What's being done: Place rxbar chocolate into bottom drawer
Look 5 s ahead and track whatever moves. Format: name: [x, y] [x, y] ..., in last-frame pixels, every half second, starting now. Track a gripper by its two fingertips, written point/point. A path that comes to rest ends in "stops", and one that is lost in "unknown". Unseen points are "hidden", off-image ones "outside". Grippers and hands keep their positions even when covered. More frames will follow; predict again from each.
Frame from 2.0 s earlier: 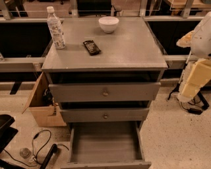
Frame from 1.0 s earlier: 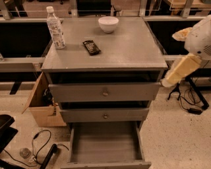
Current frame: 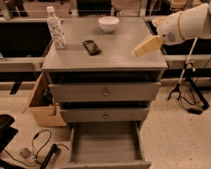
black rxbar chocolate bar: [92, 48] [92, 48] [92, 48] [92, 48] [92, 48] [92, 47] [92, 47] [93, 46] [94, 45] [96, 43] [94, 43]
robot gripper with yellow fingers: [133, 54]/[153, 21] [115, 52]/[136, 24] [94, 55]/[112, 31] [83, 55]/[101, 32] [79, 53]/[97, 33] [82, 51]/[97, 35] [85, 49]/[95, 39] [87, 48]/[94, 40] [89, 47]/[94, 42] [92, 45]/[96, 40] [91, 45]/[95, 39]

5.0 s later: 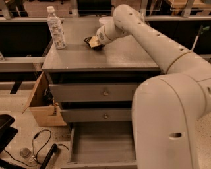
black rxbar chocolate bar: [94, 43] [106, 41] [129, 51] [156, 67] [173, 90] [169, 101] [164, 108] [154, 117] [144, 125] [135, 130] [126, 135]
robot gripper with yellow fingers: [91, 45]/[95, 39] [103, 43]/[108, 37] [126, 53]/[131, 46] [154, 71]/[160, 61] [172, 91]/[177, 83] [166, 103]/[171, 96] [162, 111]/[166, 105] [152, 119]/[156, 113] [143, 128]/[146, 121] [134, 133]/[137, 126] [125, 138]/[128, 131]

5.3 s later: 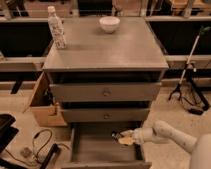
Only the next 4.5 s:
black rxbar chocolate bar: [120, 138] [113, 140] [105, 142] [100, 143] [99, 145] [99, 149] stops
robot gripper with yellow fingers: [119, 141]/[122, 134] [111, 143]/[114, 136] [104, 145]/[107, 138] [98, 146]/[101, 139] [98, 148]/[101, 140] [97, 152]/[104, 138] [99, 154]/[110, 134] [109, 162]/[120, 140] [118, 168]/[129, 146] [120, 168]/[131, 159]

